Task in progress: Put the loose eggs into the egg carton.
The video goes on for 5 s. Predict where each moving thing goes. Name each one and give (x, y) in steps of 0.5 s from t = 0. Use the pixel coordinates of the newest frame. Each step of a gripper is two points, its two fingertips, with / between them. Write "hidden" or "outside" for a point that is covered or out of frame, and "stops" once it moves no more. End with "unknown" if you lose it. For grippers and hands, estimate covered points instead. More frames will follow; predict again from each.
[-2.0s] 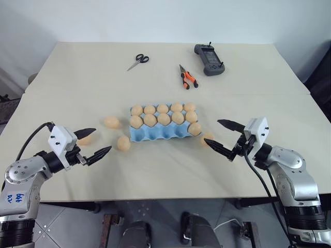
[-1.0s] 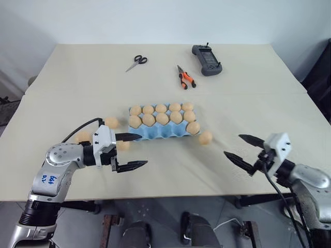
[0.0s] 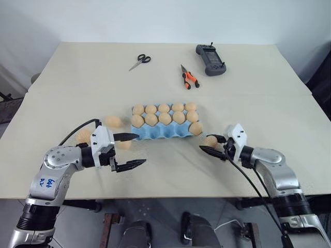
brown egg: (210, 142) (193, 120) (180, 126) stops
brown egg: (125, 142) (122, 143) (121, 143) (121, 143) (122, 142) (120, 143) (131, 134) (155, 125) (163, 128) stops
left gripper: (140, 136)/(146, 160) (123, 131)/(133, 151) (120, 134)/(132, 153) (105, 139)/(120, 156) (89, 147)/(108, 161) (114, 135)/(129, 146) (126, 131)/(139, 140) (150, 122)/(161, 133) (155, 119)/(165, 134) (120, 123)/(135, 140) (74, 136)/(96, 145)
right gripper: (206, 136)/(199, 146) (189, 114)/(182, 127) (180, 112)/(170, 130) (195, 124)/(185, 145) (212, 136)/(204, 160) (207, 140)/(200, 166) (201, 141)/(195, 167) (203, 139)/(195, 164) (203, 137)/(193, 162) (199, 135)/(190, 160) (194, 133)/(187, 158)

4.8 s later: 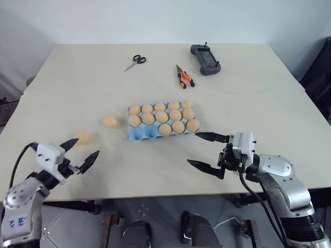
brown egg: (82, 138) (82, 138) (81, 139) (85, 133) (147, 130) (146, 128) (144, 128) (145, 128) (145, 128) (145, 128) (149, 127)
brown egg: (110, 122) (110, 122) (109, 122) (110, 122) (107, 123) (107, 123) (105, 124) (107, 123) (106, 123) (105, 120) (129, 127)
left gripper: (79, 138)/(100, 150) (67, 132)/(90, 138) (72, 135)/(90, 138) (80, 131)/(95, 133) (143, 126)/(155, 135) (145, 121)/(155, 140) (100, 139)/(111, 160) (85, 127)/(102, 143) (102, 109)/(118, 120) (109, 113)/(119, 119) (136, 120)/(143, 131)
right gripper: (194, 134)/(187, 160) (194, 131)/(186, 157) (187, 129)/(180, 156) (184, 128)/(176, 154) (193, 128)/(184, 153) (195, 127)/(184, 152) (195, 133)/(186, 159) (195, 136)/(188, 163) (196, 132)/(188, 158) stops

